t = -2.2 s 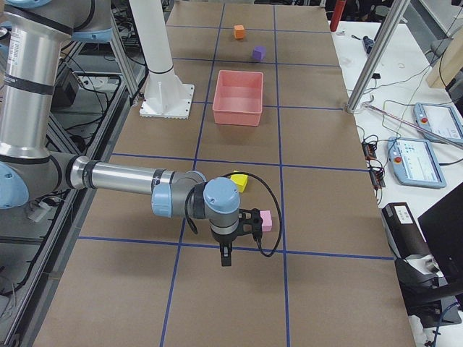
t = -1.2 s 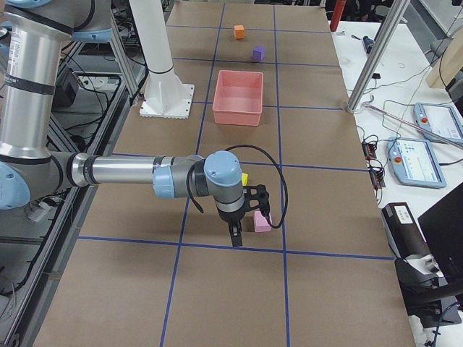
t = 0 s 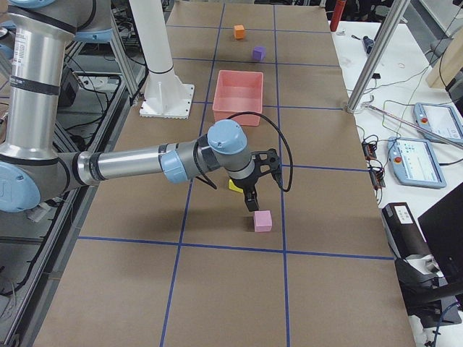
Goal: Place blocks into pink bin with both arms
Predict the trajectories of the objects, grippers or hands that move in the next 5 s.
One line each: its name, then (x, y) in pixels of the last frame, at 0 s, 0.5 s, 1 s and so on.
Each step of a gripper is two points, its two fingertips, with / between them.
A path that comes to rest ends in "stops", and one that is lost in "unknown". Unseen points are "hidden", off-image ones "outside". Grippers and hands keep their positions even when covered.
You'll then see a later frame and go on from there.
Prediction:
purple block: (258, 54) (258, 54) (258, 54) (258, 54) (258, 54) (259, 51) (259, 53) (250, 72) (242, 91) (239, 96) (239, 96)
robot's left gripper: outside/(252, 1) (256, 16)/(251, 21) (257, 36)/(252, 42) (260, 47)/(254, 53) (259, 51)/(254, 57) (259, 52)/(255, 56) (260, 49)/(258, 53) (249, 66)/(247, 70) (249, 66)/(244, 73) (252, 52)/(246, 61) (253, 51)/(246, 59)
robot's right gripper: (252, 182)/(256, 207) (252, 181)/(256, 205) (252, 181)/(256, 205) (252, 180)/(256, 205) (252, 181)/(256, 205) (252, 181)/(256, 205) (250, 178)/(255, 202) (249, 169)/(257, 191) (249, 160)/(261, 178) (241, 160)/(252, 177) (242, 163)/(242, 181)

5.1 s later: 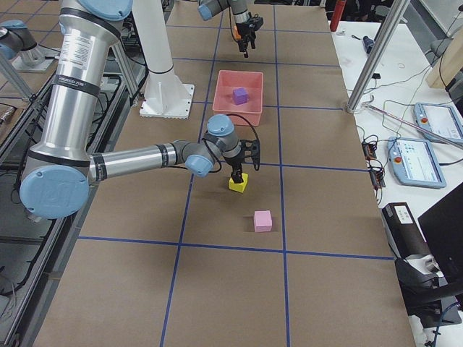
yellow block: (238, 181) (238, 181) (238, 181) (240, 177) (244, 170) (247, 162) (253, 136) (257, 107) (246, 109) (235, 111) (231, 111)
robot's left gripper: (253, 51)/(246, 59) (253, 51)/(247, 59) (253, 51)/(247, 59) (253, 51)/(247, 60) (253, 51)/(246, 60) (255, 48)/(248, 56) (261, 33)/(253, 40) (255, 21)/(247, 28) (247, 13)/(241, 19) (241, 13)/(238, 19) (237, 14)/(238, 19)
robot's right gripper: (243, 164)/(241, 182) (242, 169)/(237, 186) (241, 170)/(235, 186) (239, 171)/(234, 186) (236, 176)/(233, 188) (242, 166)/(241, 175) (253, 126)/(254, 136) (253, 96)/(253, 105) (242, 83)/(241, 92) (245, 81)/(244, 92) (256, 84)/(258, 96)

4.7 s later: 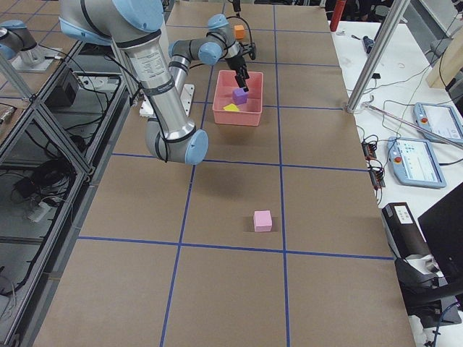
orange block: (239, 32) hidden hidden hidden (239, 32) (243, 32) (246, 33) (248, 41) (248, 53) (249, 66) (250, 79)
robot's left gripper: (239, 13)/(238, 18) (237, 15)/(238, 21) (236, 21)/(236, 27) (238, 27)/(238, 33) (237, 30)/(237, 36) (239, 32)/(238, 37) (245, 35)/(243, 39) (253, 35)/(252, 39) (250, 50)/(250, 54) (246, 67)/(245, 73) (245, 67)/(244, 75)
robot's right gripper: (249, 81)/(249, 92) (259, 88)/(263, 100) (266, 103)/(273, 117) (269, 114)/(277, 128) (269, 121)/(277, 135) (272, 128)/(282, 143) (272, 149)/(283, 164) (270, 183)/(281, 201) (269, 203)/(277, 223) (274, 205)/(281, 225) (271, 202)/(276, 222)

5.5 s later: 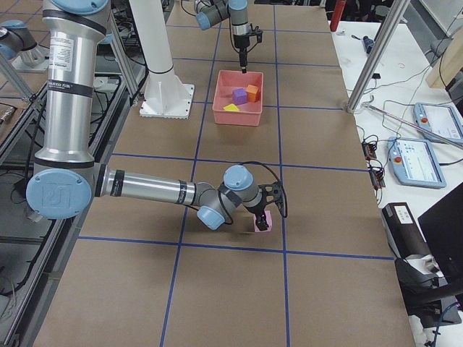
pink block: (263, 220) (263, 220) (265, 208) (267, 194) (266, 173) (260, 141) (254, 109) (250, 105) (246, 107) stops
robot's left gripper: (245, 67)/(244, 75) (245, 67)/(244, 75) (246, 66)/(245, 74) (255, 51)/(251, 59) (261, 30)/(254, 38) (260, 5)/(255, 13) outside/(253, 7) outside/(253, 7) (257, 1)/(253, 8) (257, 1)/(253, 8) outside/(252, 5)
robot's right gripper: (264, 206)/(267, 226) (260, 211)/(263, 232) (260, 212)/(263, 229) (264, 200)/(267, 213) (266, 164)/(268, 176) (268, 127)/(268, 139) (257, 102)/(255, 112) (251, 91)/(249, 99) (257, 92)/(256, 104) (273, 101)/(275, 113) (286, 125)/(294, 139)

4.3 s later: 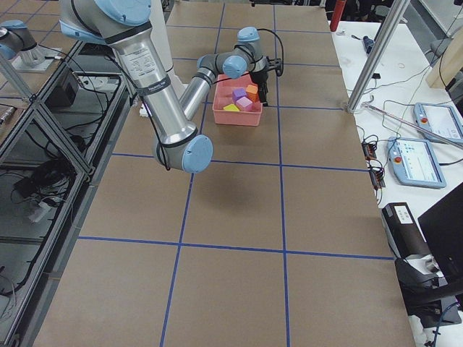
robot's left gripper: (257, 1)/(253, 8) outside/(253, 6) outside/(249, 1) outside outside stops
robot's right gripper: (265, 94)/(265, 107) (281, 113)/(286, 126) (290, 144)/(300, 160) (279, 187)/(289, 209) (258, 218)/(263, 244) (260, 221)/(265, 247) (250, 233)/(253, 259) (242, 245)/(243, 272) stops

